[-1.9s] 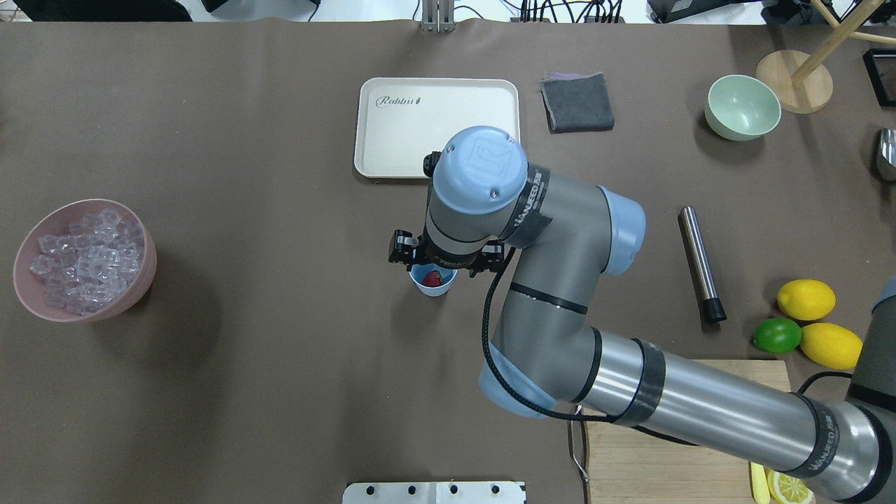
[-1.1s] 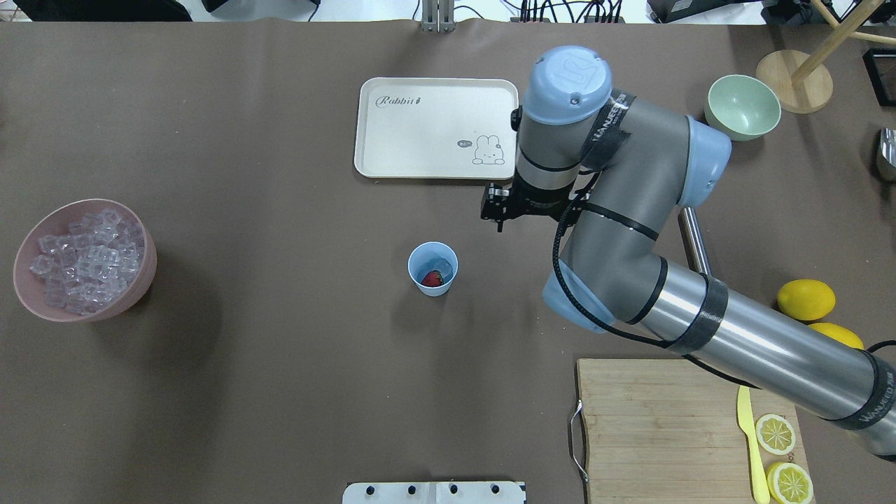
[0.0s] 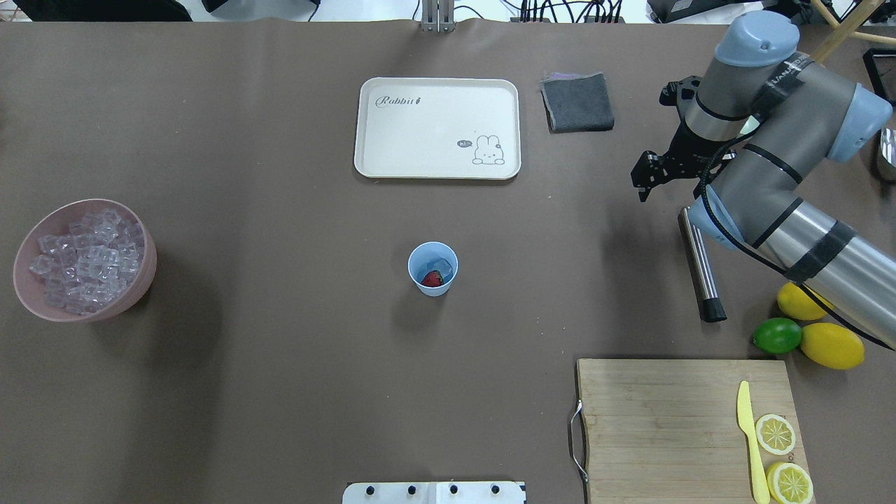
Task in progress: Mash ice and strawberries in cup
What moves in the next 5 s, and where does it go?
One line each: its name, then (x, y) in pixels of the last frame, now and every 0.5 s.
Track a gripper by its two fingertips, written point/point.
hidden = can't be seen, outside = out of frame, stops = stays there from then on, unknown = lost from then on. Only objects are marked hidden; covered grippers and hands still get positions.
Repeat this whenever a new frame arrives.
steel muddler with black tip: (701, 265) (701, 265) (701, 265) (701, 265) (699, 265) (698, 265) (685, 258) (657, 227) (639, 180) (549, 175) (458, 185)
robot's right gripper: (643, 202)/(693, 201) (658, 213)/(708, 212) (668, 221)/(714, 219) (666, 224)/(703, 224) (663, 232)/(696, 233) (668, 235)/(696, 236) (668, 234)/(682, 235) (638, 197)/(653, 196) (617, 145)/(633, 143) (483, 148)/(499, 141) (404, 153)/(421, 143)

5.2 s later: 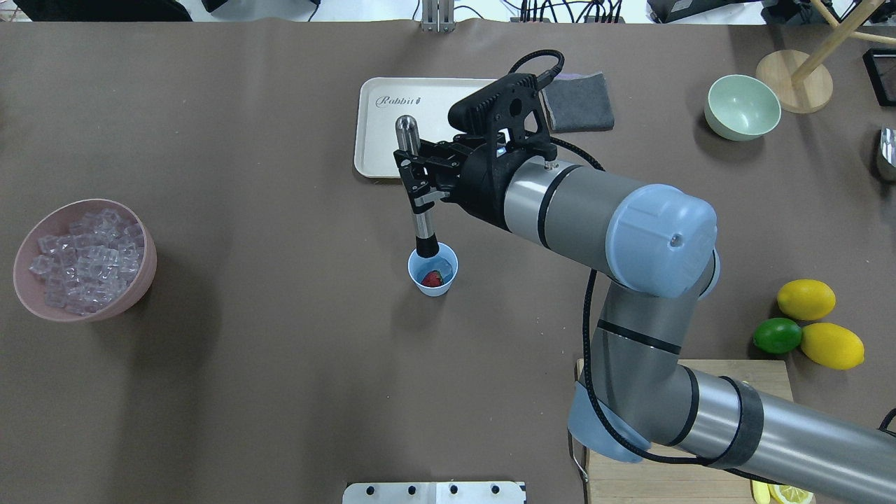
steel muddler with black tip: (417, 189) (415, 202) (428, 236) (417, 242) (387, 212) (396, 207) (417, 202) (428, 210) (426, 207) (419, 175) (489, 177)
light blue cup: (433, 269) (433, 269) (433, 270) (434, 288) (434, 269) stops
robot's right gripper: (391, 157)/(409, 147) (399, 174)/(415, 164) (412, 211)/(427, 201) (396, 213)/(412, 203) (361, 177)/(379, 166) (378, 175)/(395, 164) (401, 172)/(417, 163) (422, 194)/(436, 184) (409, 177)/(424, 168) (394, 133)/(412, 127) (462, 131)/(480, 129)

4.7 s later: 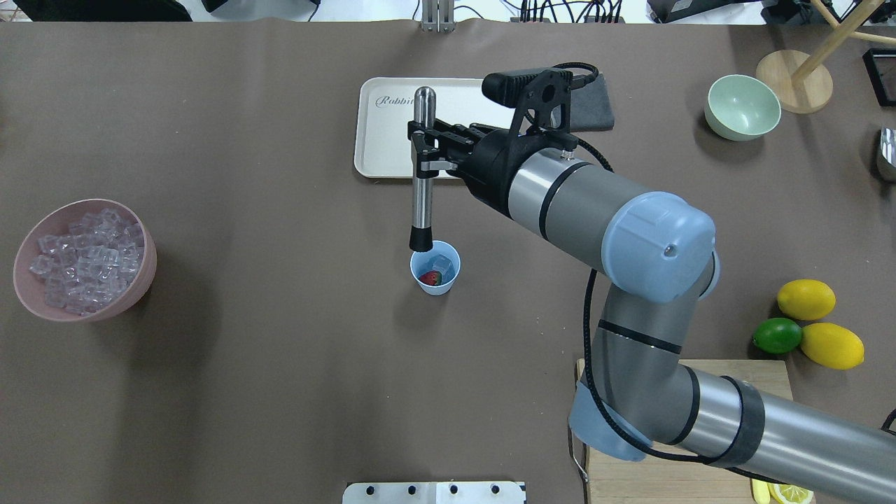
steel muddler with black tip: (423, 171) (526, 180) (624, 209) (721, 240) (719, 246) (717, 250) (710, 260) stops
robot's right gripper: (408, 128)/(426, 125) (506, 136)/(522, 134) (646, 160)/(662, 160) (702, 204)/(719, 205) (699, 218)/(716, 218) (702, 221)/(717, 222) (690, 233)/(704, 233) (675, 233)/(707, 232) (675, 208)/(723, 207) (749, 174)/(801, 170) outside

